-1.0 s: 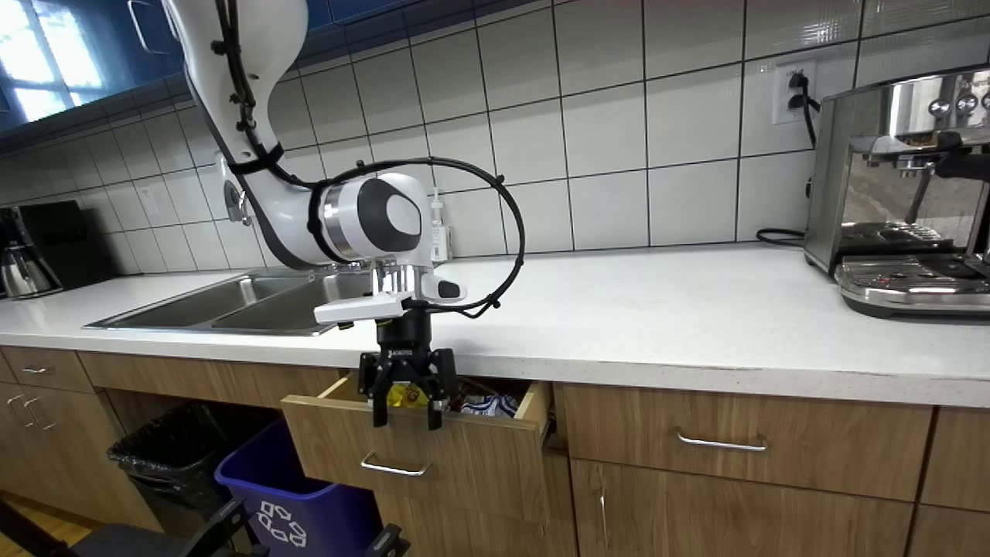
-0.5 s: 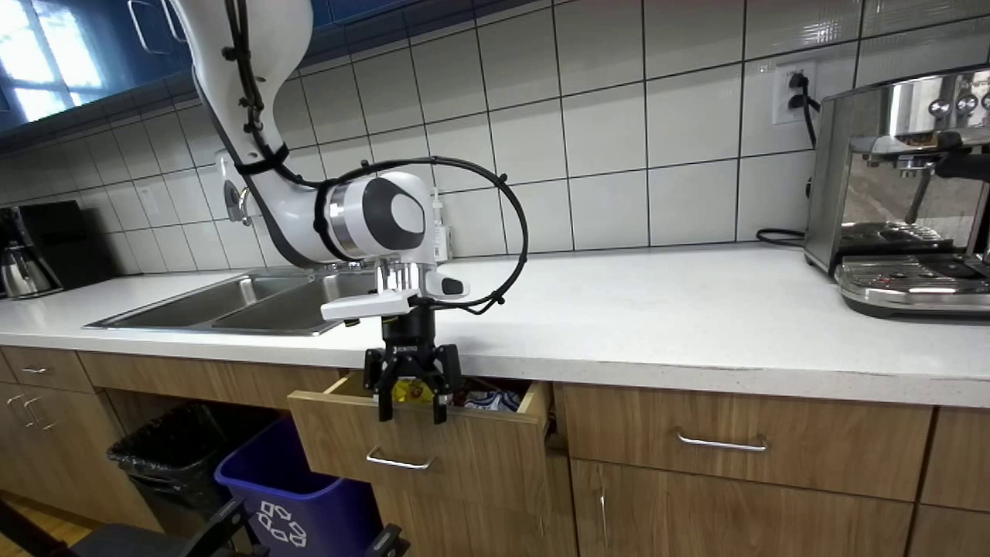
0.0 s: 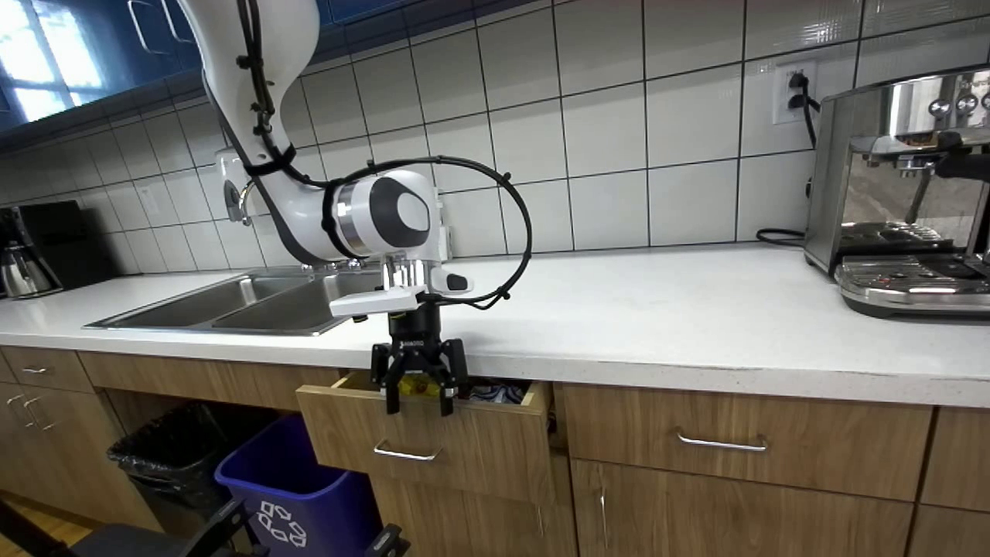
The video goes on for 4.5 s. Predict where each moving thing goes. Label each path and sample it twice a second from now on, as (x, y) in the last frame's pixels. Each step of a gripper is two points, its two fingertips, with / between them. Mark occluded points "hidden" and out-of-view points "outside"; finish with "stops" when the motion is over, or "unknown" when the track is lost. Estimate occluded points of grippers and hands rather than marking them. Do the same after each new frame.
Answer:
gripper: (447, 415)/(395, 415) (454, 407)/(404, 407) (460, 399)/(411, 400) (467, 406)/(418, 407) (469, 408)/(420, 409) (470, 402)/(421, 403) (470, 378)/(421, 380) (471, 360)/(422, 363) (470, 352)/(421, 355) (472, 319)/(425, 324)

